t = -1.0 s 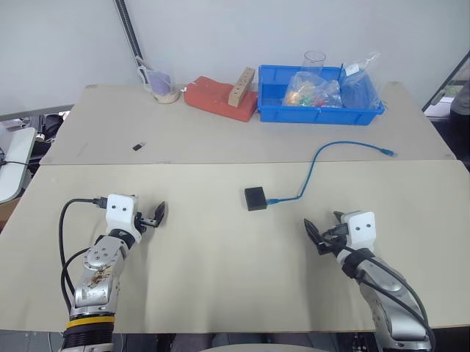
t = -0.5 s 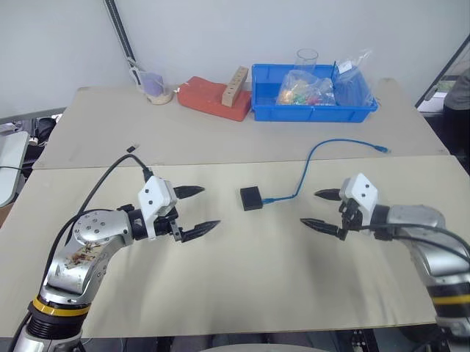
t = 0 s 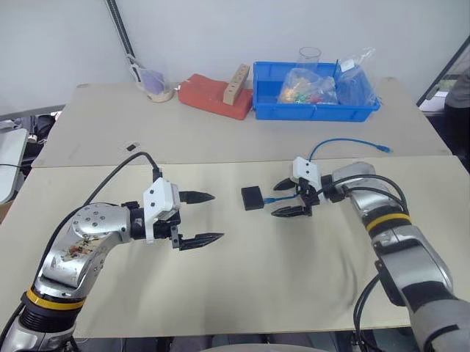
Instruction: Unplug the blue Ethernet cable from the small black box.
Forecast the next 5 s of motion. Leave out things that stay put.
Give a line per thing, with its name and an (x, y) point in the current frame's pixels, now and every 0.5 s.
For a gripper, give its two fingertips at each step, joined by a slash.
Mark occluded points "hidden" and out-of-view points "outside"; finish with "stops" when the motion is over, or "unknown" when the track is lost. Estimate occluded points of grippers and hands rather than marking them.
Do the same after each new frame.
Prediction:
small black box: (253, 198) (254, 194) (245, 177) (228, 172) (225, 172) (230, 180) (232, 181) (233, 182) (229, 182) (217, 182) (213, 178)
blue Ethernet cable: (314, 158) (317, 159) (311, 151) (299, 149) (297, 150) (301, 154) (303, 155) (304, 155) (308, 157) (316, 160) (308, 157)
left gripper: (215, 197)/(224, 234) (212, 195)/(223, 230) (211, 175)/(225, 189) (236, 174)/(243, 181) (233, 175)/(239, 181) (237, 182)/(242, 191) (238, 183)/(244, 193) (239, 184)/(245, 194) (235, 184)/(241, 194) (224, 184)/(230, 194) (219, 180)/(225, 187)
right gripper: (273, 188)/(271, 213) (271, 198)/(270, 205) (263, 181)/(262, 186) (251, 175)/(252, 181) (255, 169)/(253, 195) (252, 174)/(250, 194) (247, 184)/(245, 199) (246, 186)/(245, 195) (258, 192)/(257, 199) (290, 205)/(289, 210) (292, 197)/(290, 215)

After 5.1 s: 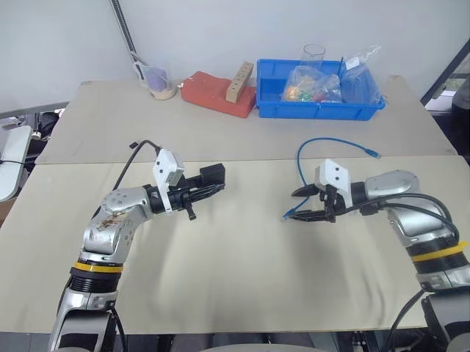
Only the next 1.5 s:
small black box: (212, 177) (195, 182) (192, 183) (189, 184)
left gripper: (219, 179)/(225, 186) (196, 180)/(207, 185) (181, 180)/(207, 190) (155, 191)/(177, 213)
right gripper: (291, 194)/(289, 216) (264, 167)/(248, 194) (273, 169)/(256, 194) (297, 180)/(282, 207)

